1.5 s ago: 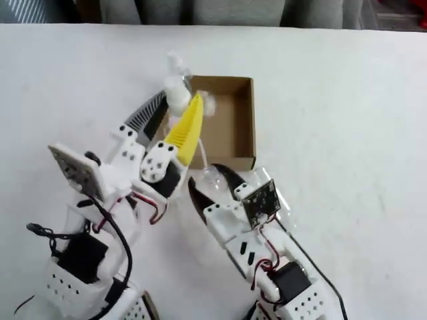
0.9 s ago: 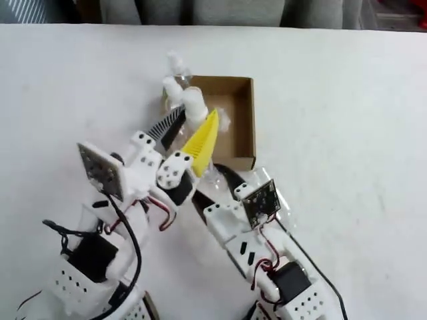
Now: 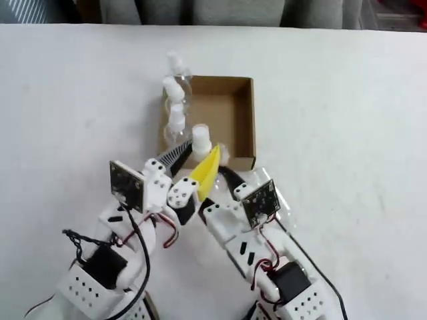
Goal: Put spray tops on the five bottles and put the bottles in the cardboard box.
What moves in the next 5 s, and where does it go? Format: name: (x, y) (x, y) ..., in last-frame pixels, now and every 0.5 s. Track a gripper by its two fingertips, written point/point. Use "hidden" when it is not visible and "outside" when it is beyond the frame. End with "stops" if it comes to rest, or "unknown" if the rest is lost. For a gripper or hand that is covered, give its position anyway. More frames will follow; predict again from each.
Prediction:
white spray top: (204, 152) (206, 156) (209, 161) (211, 165) (213, 168) (220, 161) (229, 153) (243, 146) (251, 136) (252, 123) (253, 109)
clear plastic bottle: (213, 199) (213, 199) (213, 199) (214, 198) (216, 198) (222, 193) (232, 187) (244, 174) (252, 159) (253, 148) (253, 134)
left gripper: (194, 139)/(219, 145) (197, 143)/(222, 150) (201, 148)/(225, 155) (203, 154)/(231, 168) (204, 162)/(241, 187) (185, 167)/(224, 190) (170, 173)/(189, 183) (160, 171)/(164, 173) (150, 171)/(154, 172) (139, 172)/(142, 173) (129, 175)/(133, 175)
right gripper: (191, 177)/(212, 164) (191, 176)/(213, 164) (192, 176)/(213, 164) (193, 176)/(216, 163) (195, 175)/(220, 162) (202, 169)/(228, 159) (210, 160)/(238, 153) (224, 145)/(250, 137) (232, 130)/(258, 123) (232, 119)/(261, 114) (232, 106)/(262, 103)

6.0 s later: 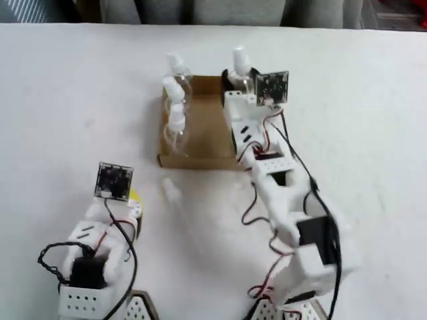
right gripper: (225, 69)/(252, 67) (230, 63)/(255, 63) (229, 64)/(253, 63) (228, 64)/(252, 63) (226, 65)/(250, 62) (225, 65)/(248, 62) (224, 69)/(254, 66) (223, 74)/(262, 70) (223, 77)/(262, 74) (226, 73)/(267, 72) (229, 73)/(274, 73)

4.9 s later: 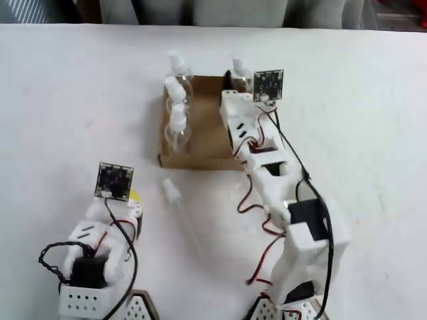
clear plastic bottle: hidden hidden hidden hidden (271, 196) (271, 196) (273, 193) (282, 197) (290, 201) (300, 209) (308, 217)
right gripper: (228, 70)/(271, 71) (231, 86)/(285, 85) (244, 123)/(297, 120) (263, 165)/(309, 157) (267, 192)/(304, 176) (254, 203)/(288, 184) (273, 203)/(298, 181) (297, 209)/(300, 180) (305, 210)/(305, 181) (317, 207)/(331, 191) (330, 202)/(361, 206)

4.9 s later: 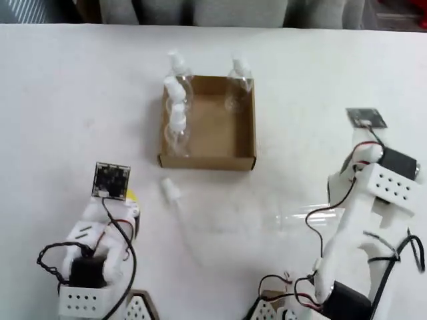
clear plastic bottle: (309, 217) (303, 217) (300, 217) (306, 215) (307, 231) (314, 225) (337, 229) hidden hidden hidden hidden
right gripper: (331, 202)/(363, 203) (324, 203)/(354, 215) (318, 203)/(346, 223) (316, 201)/(340, 225) (311, 212)/(330, 233) (312, 208)/(335, 221) (323, 212)/(350, 209) (332, 215)/(360, 204) (334, 212)/(365, 205) (336, 210)/(369, 206) (336, 209)/(370, 203)

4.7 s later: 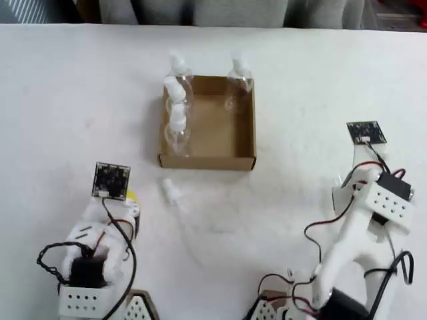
right gripper: (337, 209)/(371, 206) (335, 208)/(369, 201) (333, 208)/(367, 197) (332, 208)/(365, 192) (333, 215)/(367, 194) (328, 218)/(360, 196) (326, 217)/(358, 196) (324, 217)/(355, 196) (325, 214)/(354, 199) (327, 212)/(354, 205) (324, 209)/(351, 209)

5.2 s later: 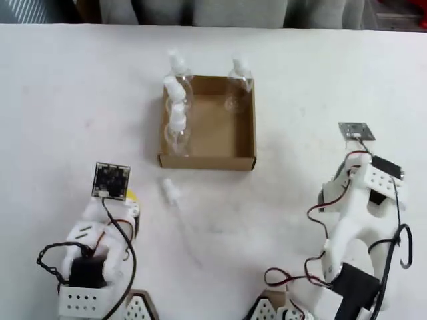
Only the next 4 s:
clear plastic bottle: (340, 223) (318, 217) (328, 185) (336, 172) stops
white spray top: (176, 202) (176, 202) (176, 202) (176, 202) (176, 202) (176, 202) (174, 204) (169, 207) (167, 209)
left gripper: (123, 188)/(127, 189) (123, 188)/(127, 189) (122, 185)/(126, 186) (119, 173)/(124, 174) (153, 174)/(167, 178) (159, 183)/(185, 187) (160, 192)/(189, 197) (165, 194)/(183, 198) (165, 196)/(189, 201)
right gripper: (322, 207)/(349, 209) (306, 191)/(336, 199) (319, 162)/(348, 169) (331, 143)/(357, 151) (333, 139)/(358, 147) (333, 139)/(358, 147) (332, 141)/(357, 149) stops

